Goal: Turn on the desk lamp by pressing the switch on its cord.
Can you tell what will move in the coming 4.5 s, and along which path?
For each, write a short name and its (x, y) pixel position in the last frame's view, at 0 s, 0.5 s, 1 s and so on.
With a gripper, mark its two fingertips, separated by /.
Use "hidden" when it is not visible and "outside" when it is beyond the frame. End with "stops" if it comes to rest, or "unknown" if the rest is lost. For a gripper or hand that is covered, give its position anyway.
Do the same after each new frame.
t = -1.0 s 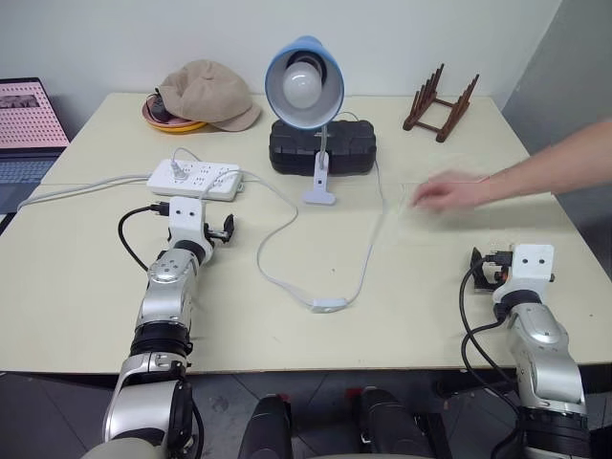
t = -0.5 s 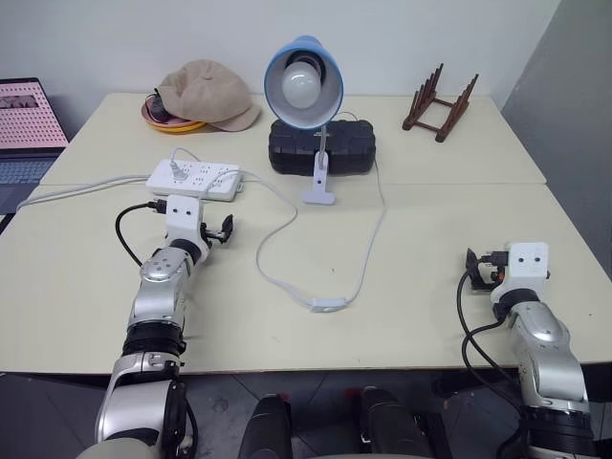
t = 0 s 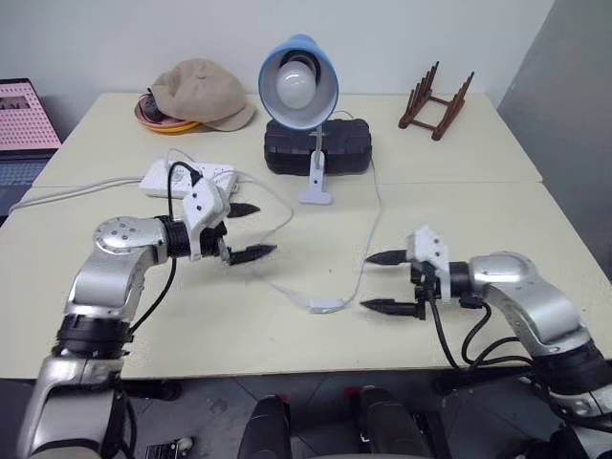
white inline cord switch: (326, 306) (324, 304) (323, 301) (324, 277) (322, 264) (322, 267) (325, 270) (329, 267) (336, 263) (344, 259)
left gripper: (277, 247)/(260, 209) (279, 293)/(276, 245) (278, 321)/(282, 270) (305, 303)/(299, 261) (326, 287)/(315, 256) (328, 279)/(318, 261) (326, 276)/(320, 264) (314, 274)/(307, 254) (298, 266)/(289, 236) (282, 259)/(270, 219)
right gripper: (360, 303)/(364, 260) (344, 312)/(344, 281) (332, 309)/(334, 296) (334, 290)/(337, 276) (332, 281)/(336, 266) (331, 284)/(336, 269) (333, 288)/(338, 273) (341, 283)/(346, 263) (353, 276)/(359, 247) (366, 270)/(372, 232)

